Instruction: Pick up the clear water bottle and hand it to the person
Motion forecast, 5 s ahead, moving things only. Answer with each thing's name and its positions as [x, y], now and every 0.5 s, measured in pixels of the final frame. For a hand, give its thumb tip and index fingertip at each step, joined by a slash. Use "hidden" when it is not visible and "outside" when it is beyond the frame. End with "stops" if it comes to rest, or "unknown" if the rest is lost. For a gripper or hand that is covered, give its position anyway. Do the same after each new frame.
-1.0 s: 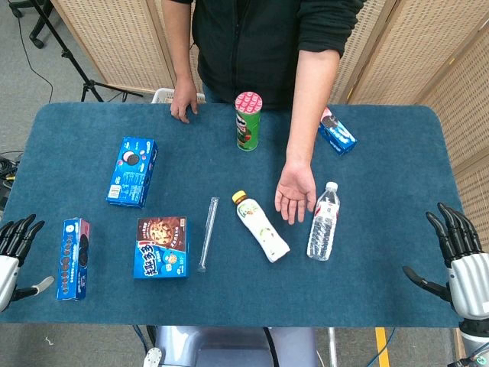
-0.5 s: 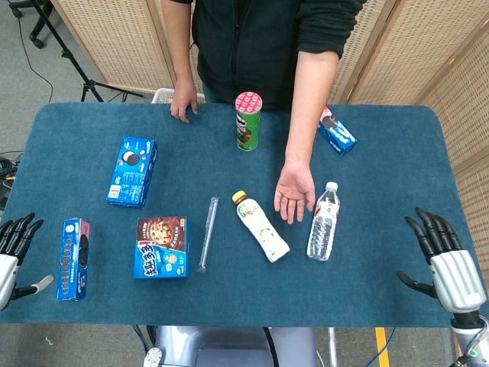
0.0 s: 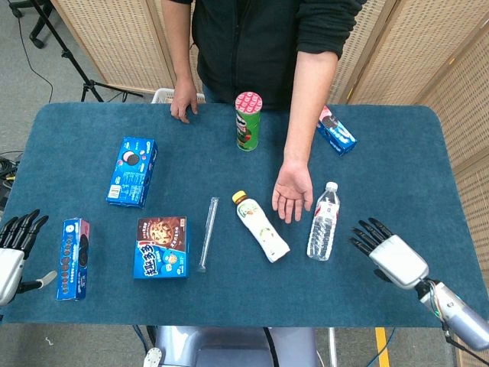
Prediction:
clear water bottle: [323, 222] [323, 222] [323, 222] [323, 223] [329, 229] [342, 225] [334, 214] [311, 198] [291, 188] [301, 186] [306, 198]
left robot hand: [56, 273]/[47, 216] [60, 265]/[52, 210] [59, 264]/[50, 209] [59, 264]/[51, 209] [61, 264]/[52, 209] [63, 263]/[53, 206] [59, 261]/[47, 202] [55, 259]/[42, 200] [53, 258]/[39, 199] stops
right robot hand: [374, 271]/[351, 239] [338, 249]/[318, 233] [324, 248]/[303, 234] [325, 244]/[307, 234] [332, 246]/[313, 234] [346, 246]/[327, 224] [337, 235]/[319, 205] [308, 215]/[294, 186] [281, 203]/[271, 173] [283, 197]/[274, 167] [280, 202]/[270, 158]
human hand on the right: [308, 209]/[298, 220] [307, 209]/[297, 219] [307, 209]/[297, 219] [306, 208]/[296, 219] [307, 208]/[297, 219] [310, 207]/[300, 218] [312, 205]/[302, 217] [312, 202]/[302, 216] [304, 197]/[295, 216] [315, 188]/[301, 213] [316, 190]/[303, 215]

